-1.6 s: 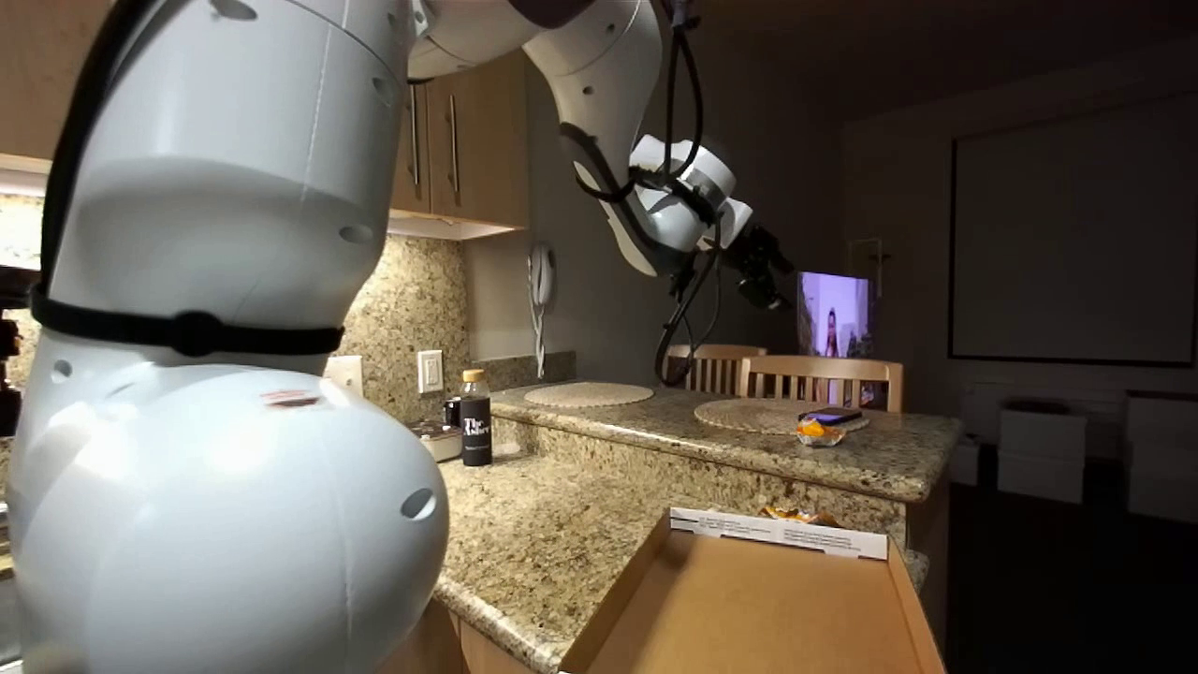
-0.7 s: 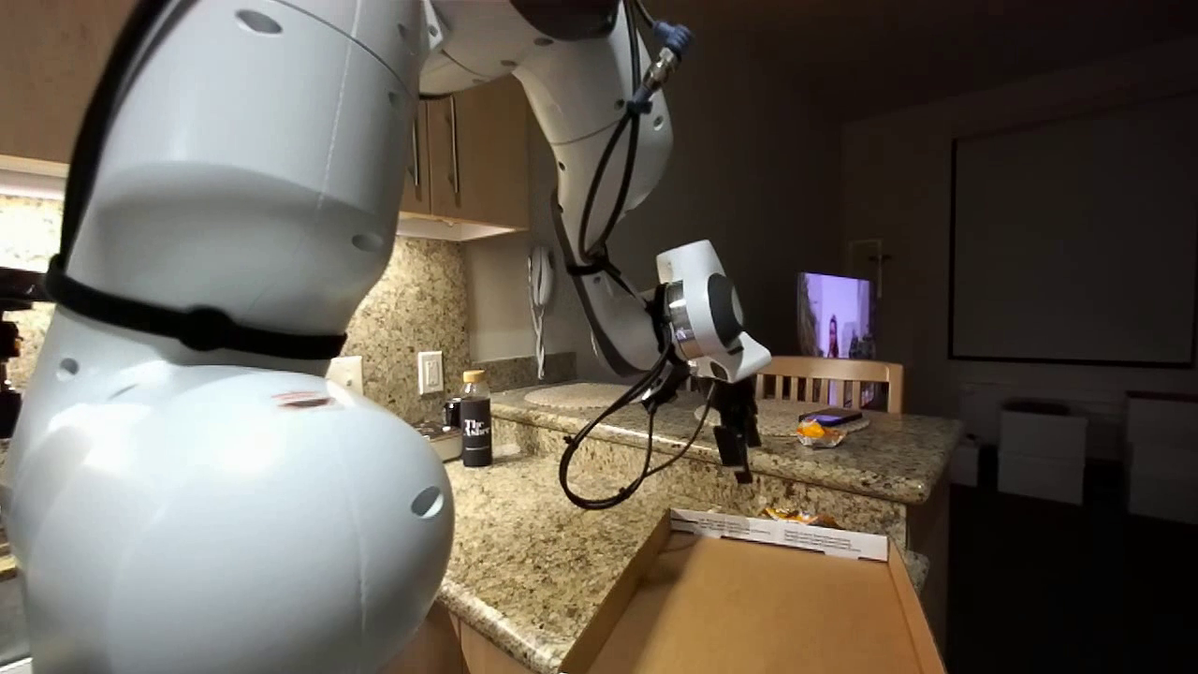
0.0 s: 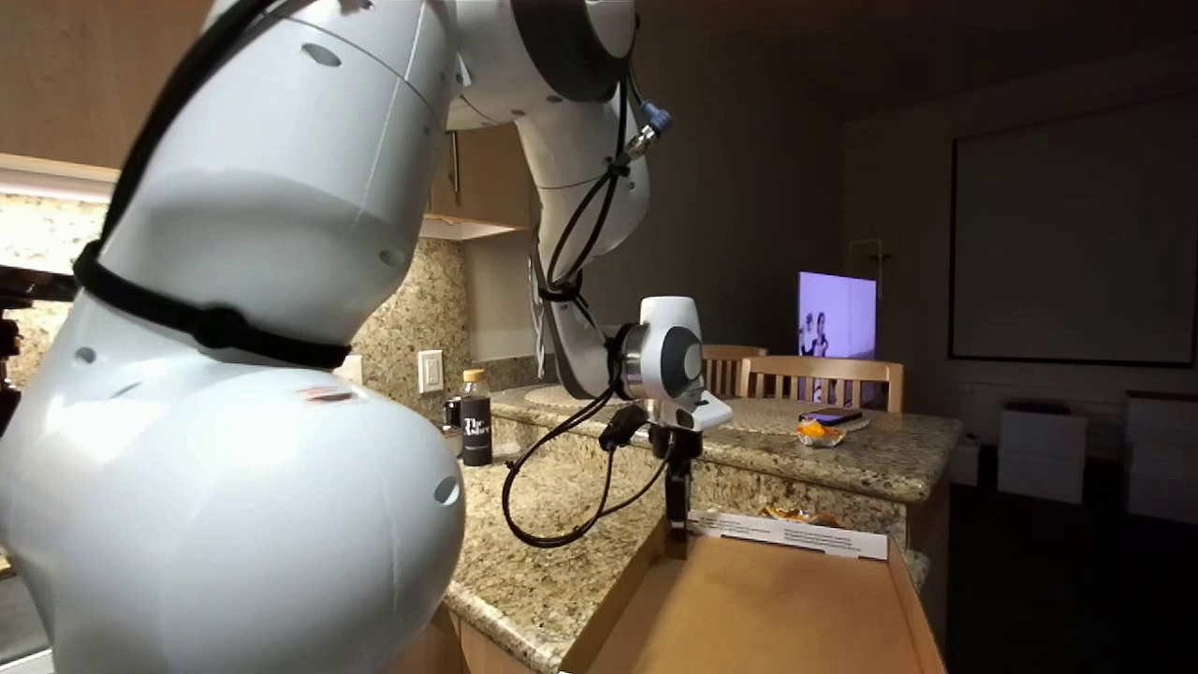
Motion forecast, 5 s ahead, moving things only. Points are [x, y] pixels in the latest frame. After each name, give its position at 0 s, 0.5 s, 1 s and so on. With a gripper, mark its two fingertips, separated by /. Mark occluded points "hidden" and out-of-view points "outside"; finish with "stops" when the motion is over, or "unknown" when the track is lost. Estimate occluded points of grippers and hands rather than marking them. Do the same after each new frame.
open cardboard pizza box: [762, 605] [762, 605] [762, 605] [762, 605] [762, 605] [762, 605] [762, 605] [762, 603] [747, 601] [716, 601] [704, 601]
crumpled orange snack wrapper: [799, 520] [799, 520] [799, 520] [799, 520] [799, 520] [799, 520] [809, 515] [809, 508] [787, 503] [757, 500] [746, 506]
gripper: [681, 541]/[685, 512] [699, 526]/[698, 500] [749, 490]/[745, 463] [752, 486]/[749, 459] [772, 506]/[770, 479] [777, 525]/[775, 499] [787, 544]/[787, 525] [786, 541]/[786, 534] [766, 534]/[766, 533] [731, 533]/[731, 532] [716, 533]/[716, 525]

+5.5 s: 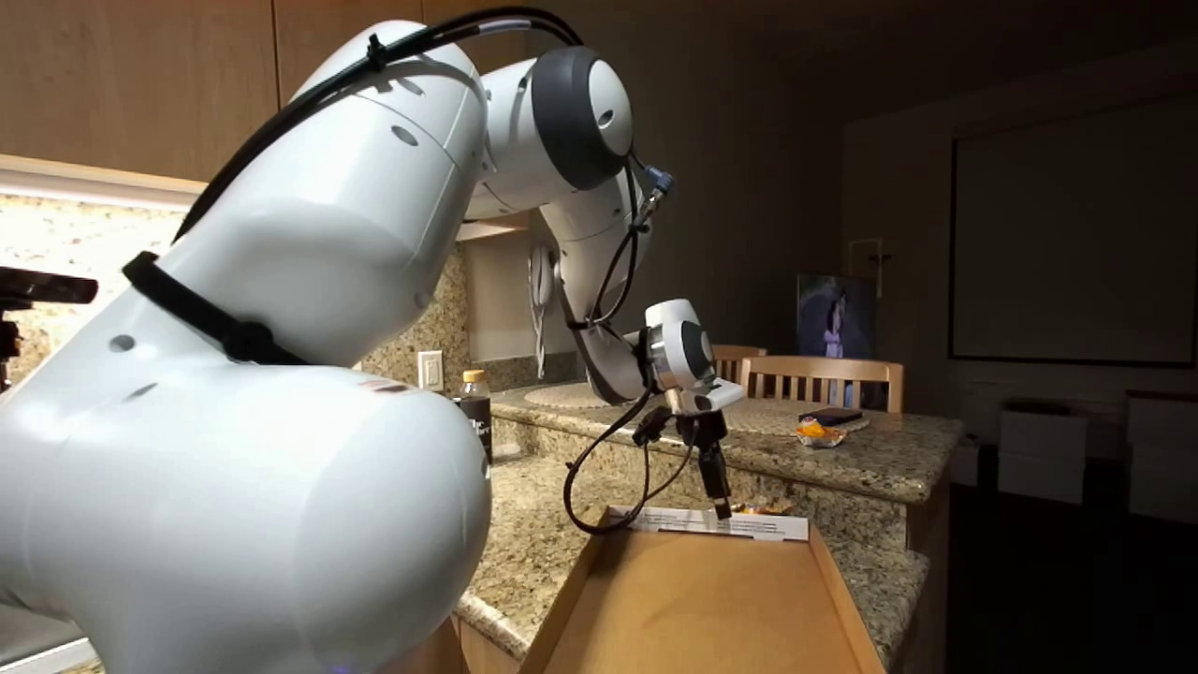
open cardboard pizza box: [704, 601] [704, 601] [704, 601] [704, 601] [704, 600] [680, 599] [654, 600] [641, 601] [629, 603] stops
crumpled orange snack wrapper: [758, 513] [760, 513] [760, 513] [760, 515] [756, 515] [738, 515] [713, 514] [692, 514] [671, 513] stops
gripper: [726, 517]/[726, 498] [758, 513]/[758, 488] [759, 516]/[759, 491] [769, 541]/[770, 519] [770, 531]/[769, 520] [756, 529]/[756, 526] [709, 526]/[709, 524] [695, 530]/[694, 522] [687, 505]/[677, 490] [671, 494]/[651, 479] [668, 506]/[642, 490]

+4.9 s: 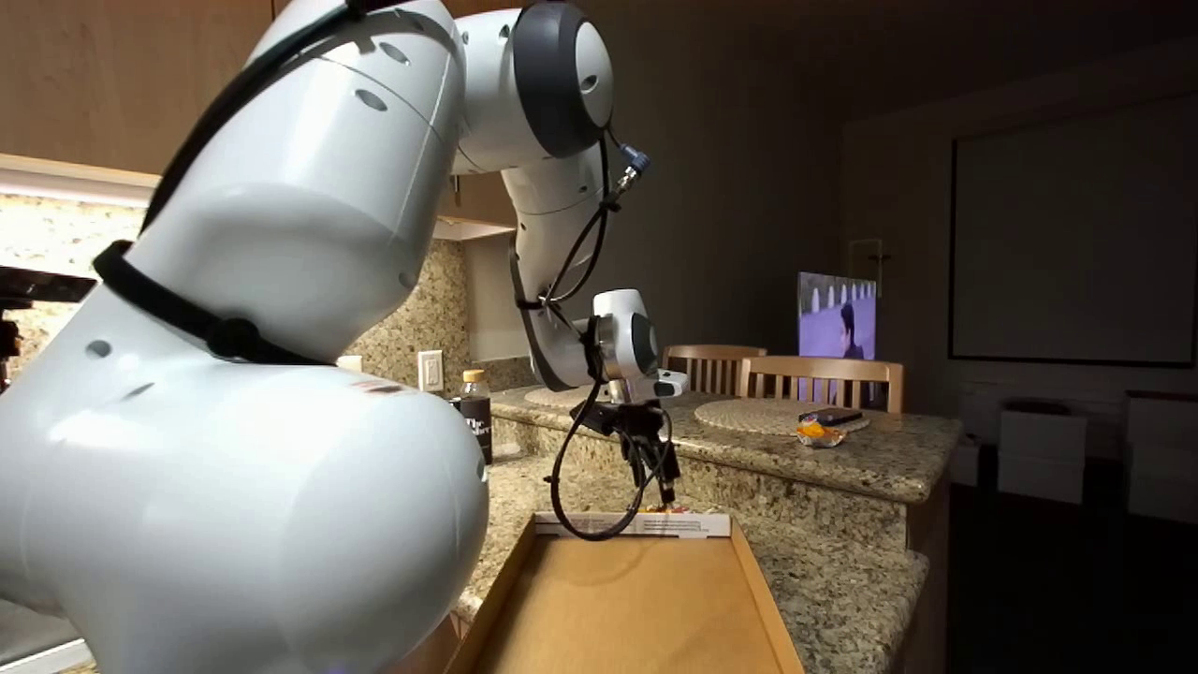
crumpled orange snack wrapper: [668, 513] [668, 512] [668, 511] [668, 509] [668, 509] [668, 509] [670, 507] [672, 503] [671, 501] [648, 496] [623, 480]
gripper: [668, 501]/[643, 486] [671, 515]/[642, 499] [671, 512]/[640, 496] [667, 505]/[636, 488] [665, 498]/[634, 481] [664, 494]/[633, 477] [673, 501]/[644, 486] [667, 501]/[652, 494] [662, 497]/[662, 497] [657, 501]/[655, 500] [615, 476]/[613, 475]

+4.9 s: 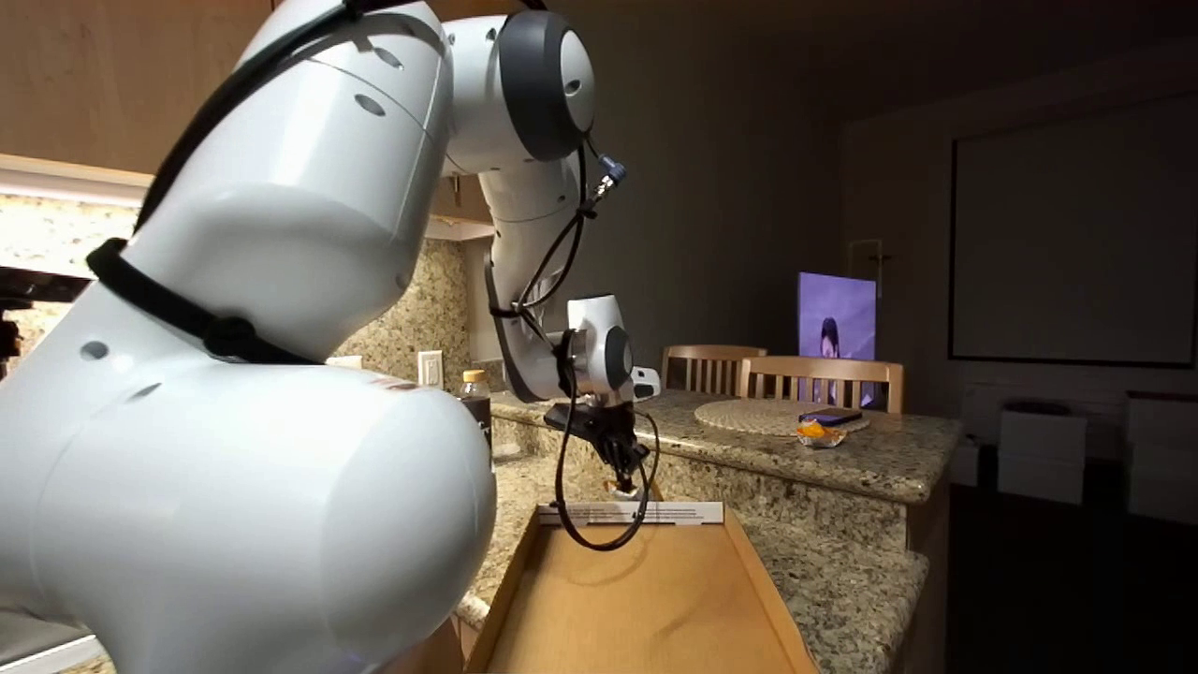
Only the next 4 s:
crumpled orange snack wrapper: [631, 492] [607, 444] [636, 388] [664, 405] [691, 423] stops
gripper: [627, 486]/[625, 485] [600, 441]/[598, 440] [637, 387]/[635, 386] [691, 383]/[684, 375] [688, 394]/[672, 373] [688, 358]/[667, 343] [694, 337]/[664, 342] [710, 360]/[660, 370] unknown

